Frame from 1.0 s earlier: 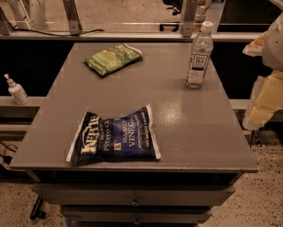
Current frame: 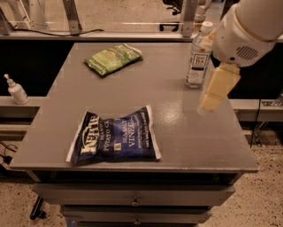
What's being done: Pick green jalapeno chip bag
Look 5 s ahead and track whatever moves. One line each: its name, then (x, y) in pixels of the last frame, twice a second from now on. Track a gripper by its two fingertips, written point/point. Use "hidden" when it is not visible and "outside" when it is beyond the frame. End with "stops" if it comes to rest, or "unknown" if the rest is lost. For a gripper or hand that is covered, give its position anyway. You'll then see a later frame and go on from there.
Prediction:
green jalapeno chip bag: (113, 59) (113, 59) (113, 59) (113, 59) (113, 59) (113, 59) (114, 59) (115, 58) (118, 55) (116, 52) (114, 45)
robot gripper: (203, 112)/(200, 46) (175, 102)/(177, 41) (148, 93)/(153, 35) (140, 86)/(150, 36) (126, 74)/(141, 39) (117, 71)/(133, 41) (108, 68)/(125, 44) (103, 64)/(119, 46) (109, 58)/(118, 50) (112, 51)/(116, 47) (111, 43)/(115, 39)

